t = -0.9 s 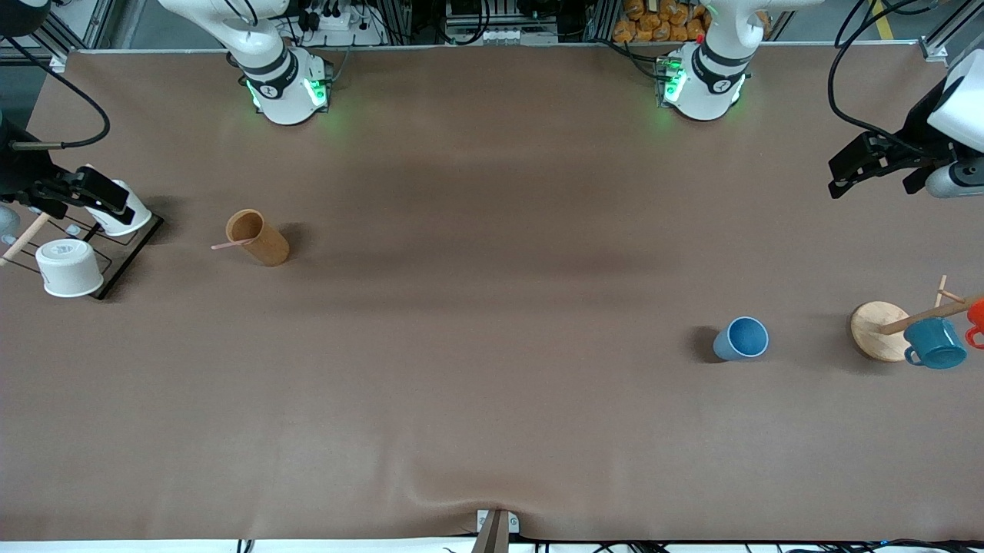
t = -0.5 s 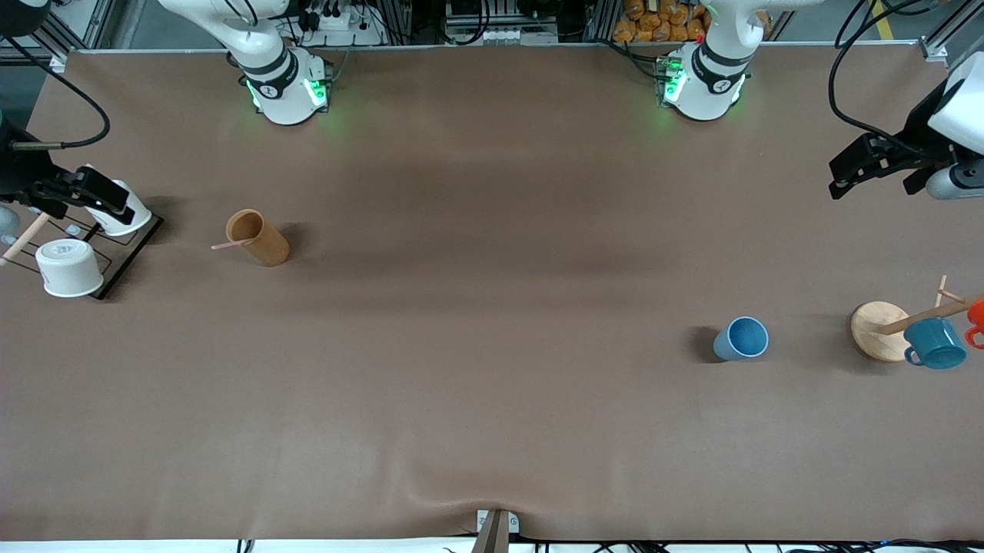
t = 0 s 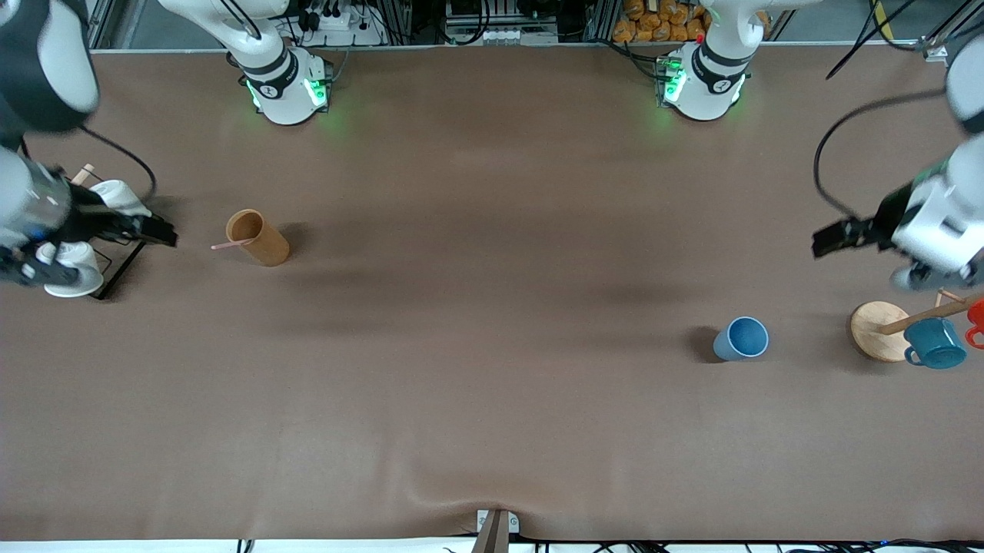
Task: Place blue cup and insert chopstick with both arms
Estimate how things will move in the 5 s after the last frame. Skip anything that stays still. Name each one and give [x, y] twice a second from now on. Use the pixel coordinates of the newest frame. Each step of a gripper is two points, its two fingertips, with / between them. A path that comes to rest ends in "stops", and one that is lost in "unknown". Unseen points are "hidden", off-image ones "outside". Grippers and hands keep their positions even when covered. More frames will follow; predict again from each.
blue cup: [741, 339] [741, 339] [741, 339] [741, 339] [703, 329] [642, 312] [581, 296] [543, 283] [516, 273] [489, 262] [486, 261]
pink chopstick: [238, 243] [238, 243] [238, 243] [238, 243] [234, 238] [228, 231] [222, 224] [250, 230] [295, 244] [339, 258] [358, 257]
robot's left gripper: [817, 254]/[875, 247] [784, 312]/[833, 305] [764, 330]/[806, 324] [752, 343]/[782, 338] [760, 341]/[763, 341] [723, 332]/[725, 332] [612, 301]/[614, 300] [539, 269]/[541, 268] [506, 256]/[508, 255] [495, 252]/[502, 249] [487, 260]/[520, 244]
robot's right gripper: [121, 237]/[175, 242] [187, 260]/[229, 267] [207, 241]/[230, 245] [210, 243]/[225, 246] [217, 245]/[221, 246] [201, 232]/[205, 232] [168, 208]/[173, 208] [210, 210]/[215, 210] [278, 246]/[282, 248] [309, 252]/[313, 254] [320, 249]/[324, 251]

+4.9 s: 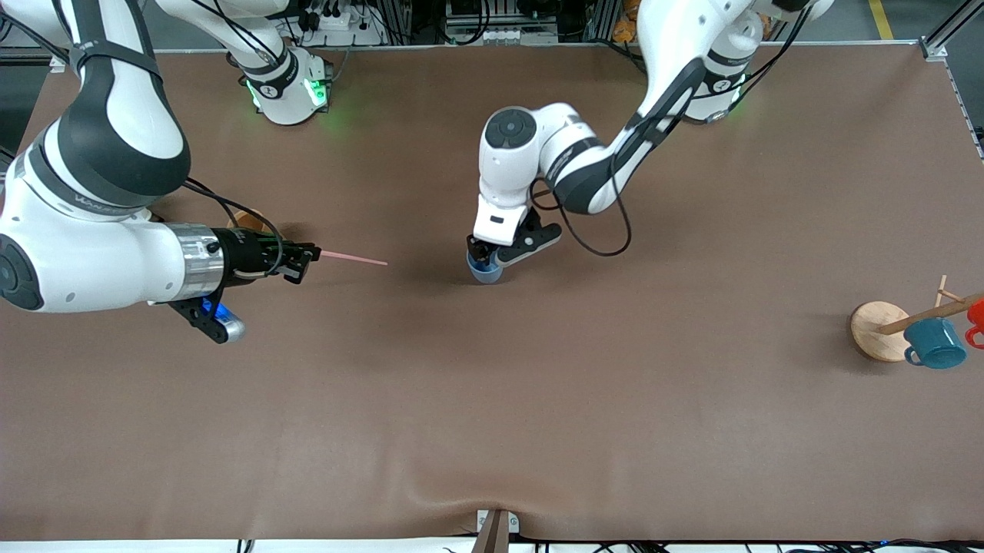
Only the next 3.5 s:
pink chopstick: [351, 258] [403, 251] [457, 250] [477, 257] [475, 268] stops
robot's left gripper: [485, 261]/[514, 246] [537, 260]/[579, 237] [634, 270]/[684, 250] [713, 275]/[768, 260] [774, 254]/[836, 244] [810, 238]/[878, 233] [829, 199]/[899, 198] [837, 184]/[902, 182]
robot's right gripper: [315, 250]/[319, 252] [372, 241]/[376, 244] [433, 239]/[437, 242] [456, 230]/[468, 241] [354, 225]/[386, 262] [234, 253]/[274, 279] [123, 264]/[172, 273] [67, 223]/[123, 225]

